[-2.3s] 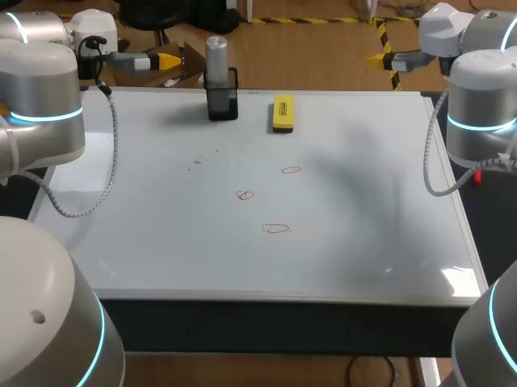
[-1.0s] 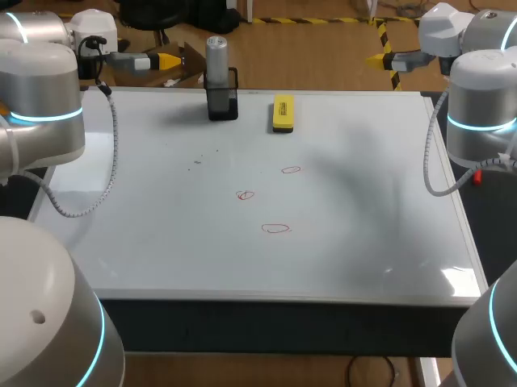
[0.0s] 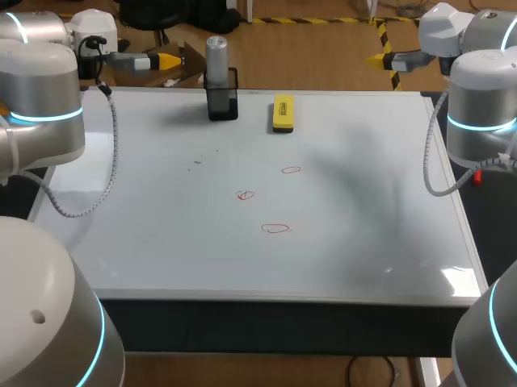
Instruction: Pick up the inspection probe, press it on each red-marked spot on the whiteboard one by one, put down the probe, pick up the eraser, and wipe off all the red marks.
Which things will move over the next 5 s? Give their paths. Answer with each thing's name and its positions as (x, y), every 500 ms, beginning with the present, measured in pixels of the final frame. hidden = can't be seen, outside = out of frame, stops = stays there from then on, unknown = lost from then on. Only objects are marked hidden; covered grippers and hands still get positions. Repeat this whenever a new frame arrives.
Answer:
robot's left gripper: (151, 50) (151, 50) (152, 50) (166, 34) (173, 36) (192, 48) (206, 52) (222, 63) (230, 66) (227, 66) (223, 61)

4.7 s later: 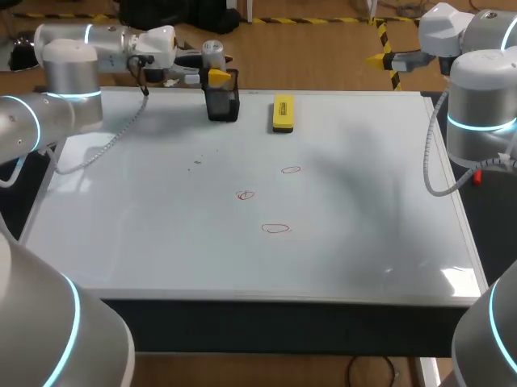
silver cylindrical inspection probe: (217, 77) (215, 71) (215, 52) (215, 33) (166, 32) (130, 45) (114, 66) (113, 76) stops
robot's left gripper: (225, 66) (223, 56) (225, 39) (224, 11) (177, 2) (133, 27) (122, 50) (122, 58) stops
robot's right gripper: (392, 43) (392, 43) (392, 43) (392, 43) (392, 43) (392, 43) (392, 43) (392, 43) (392, 43) (368, 25) (325, 28)

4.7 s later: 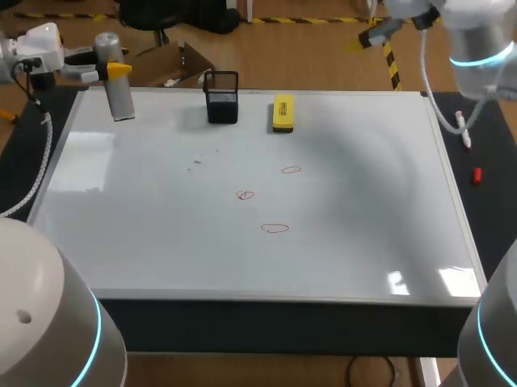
robot's right gripper: (352, 22) (312, 33) (296, 46) (295, 64) (292, 73) (295, 74) (289, 84) (284, 97) (288, 105) (284, 107) (283, 106)

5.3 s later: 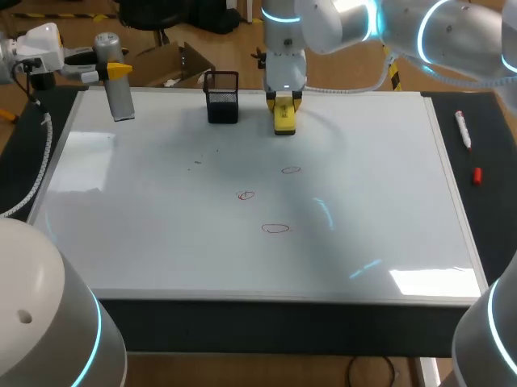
silver cylindrical inspection probe: (115, 77) (115, 77) (115, 77) (115, 77) (115, 77) (118, 76) (128, 75) (137, 74) (181, 80) (209, 106) (229, 125)
yellow whiteboard eraser: (284, 115) (309, 115) (343, 116) (378, 112) (393, 108) stops
robot's left gripper: (123, 58) (123, 58) (123, 58) (123, 58) (123, 58) (123, 58) (123, 58) (146, 55) (191, 61) (219, 89) (239, 110)
robot's right gripper: (285, 107) (309, 106) (345, 108) (388, 103) (399, 100) (396, 97) stops

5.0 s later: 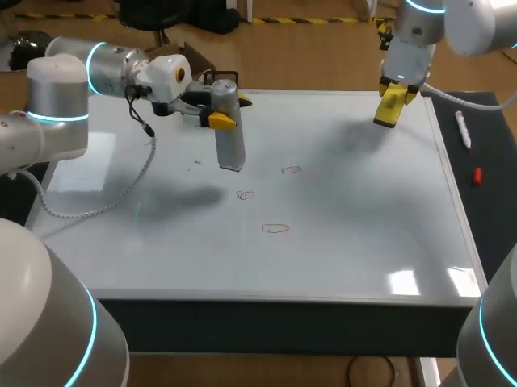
silver cylindrical inspection probe: (229, 125) (235, 142) (237, 152) (238, 157) (238, 158) (238, 158) (237, 146) (215, 123) (178, 92) (158, 85) (137, 79)
robot's left gripper: (239, 110) (248, 129) (248, 140) (248, 146) (248, 147) (248, 147) (248, 141) (234, 110) (186, 78) (153, 61) (142, 61)

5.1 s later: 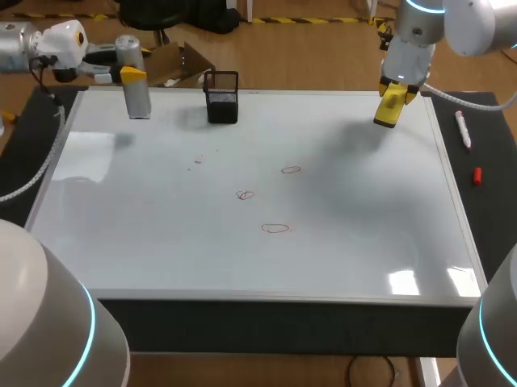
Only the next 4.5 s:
yellow whiteboard eraser: (390, 106) (379, 109) (349, 124) (305, 146) (269, 164) (253, 176) (241, 187) (247, 189) (256, 188) (262, 188)
robot's right gripper: (396, 97) (389, 97) (350, 112) (304, 137) (263, 155) (246, 164) (239, 175) (237, 182) (250, 182) (265, 177)

